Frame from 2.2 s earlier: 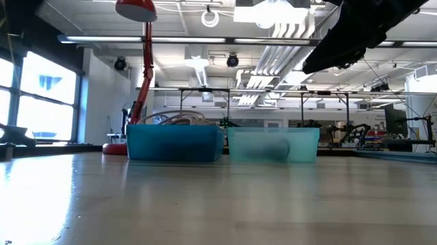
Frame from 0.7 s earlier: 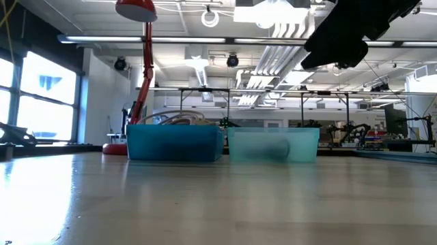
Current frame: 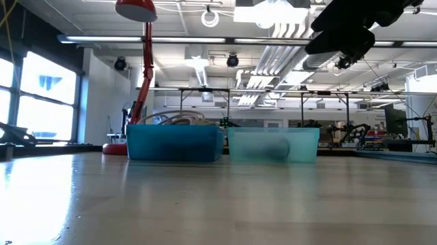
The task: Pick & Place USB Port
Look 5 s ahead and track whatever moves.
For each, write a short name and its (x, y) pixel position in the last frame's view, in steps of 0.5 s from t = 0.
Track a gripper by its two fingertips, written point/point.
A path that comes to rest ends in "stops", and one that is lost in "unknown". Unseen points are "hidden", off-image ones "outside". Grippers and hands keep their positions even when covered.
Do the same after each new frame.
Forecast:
black bundled USB cable: hidden (81, 57) (161, 51) (236, 42) (259, 35) (261, 35) (260, 35) (267, 42) (273, 59) (265, 71) (266, 97)
robot's left gripper: outside outside (204, 26)/(200, 28) (253, 37)/(251, 37) (283, 6)/(281, 7) (283, 2)/(280, 3) (282, 2)/(279, 3) (279, 6)/(273, 7) (244, 48)/(228, 44) (193, 66)/(172, 61) (168, 61)/(151, 65)
robot's right gripper: (314, 28)/(308, 49) (313, 30)/(307, 49) (311, 31)/(304, 44) (301, 17)/(302, 21) (295, 4)/(294, 11) outside outside outside (283, 23)/(283, 24) (265, 37)/(266, 36) (260, 57)/(262, 57)

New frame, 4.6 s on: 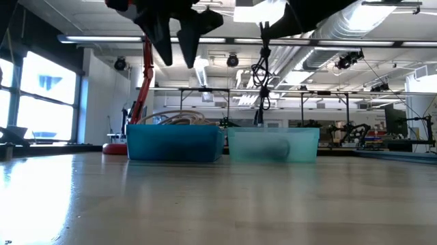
black bundled USB cable: (263, 73) (267, 103) (275, 126) (260, 142) (259, 147) stops
robot's left gripper: (189, 68)/(169, 65) (163, 61)/(146, 64) (151, 72)/(133, 76) (132, 88)/(113, 92) (104, 97)/(85, 103) (85, 119)/(68, 127) (117, 51)/(105, 52) (120, 23)/(118, 25) (108, 19)/(108, 19) (94, 21)/(94, 21) (92, 39)/(92, 39)
robot's right gripper: (262, 38)/(263, 38) (263, 68)/(264, 68) (270, 111)/(271, 111) (254, 91)/(261, 95) (250, 60)/(252, 72) (275, 53)/(273, 67) (317, 22)/(312, 35) (354, 18)/(353, 18) (365, 11)/(365, 11) (352, 41)/(352, 41) (352, 55)/(352, 55)

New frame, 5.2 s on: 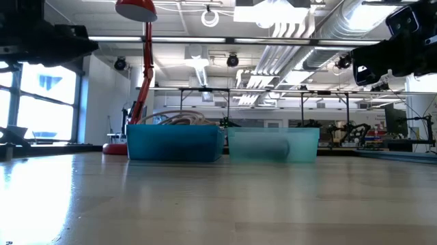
robot's left gripper: (94, 47)/(94, 47) (104, 61)/(104, 61) (100, 63)/(100, 63) (102, 63)/(102, 63) (111, 70)/(111, 70) (110, 69)/(110, 69) (116, 82)/(116, 82) stops
robot's right gripper: (352, 55)/(352, 55) (348, 61)/(348, 61) (344, 63)/(344, 63) (340, 65)/(340, 65) (336, 64)/(336, 64) (333, 72)/(333, 72) (334, 79)/(334, 79) stops

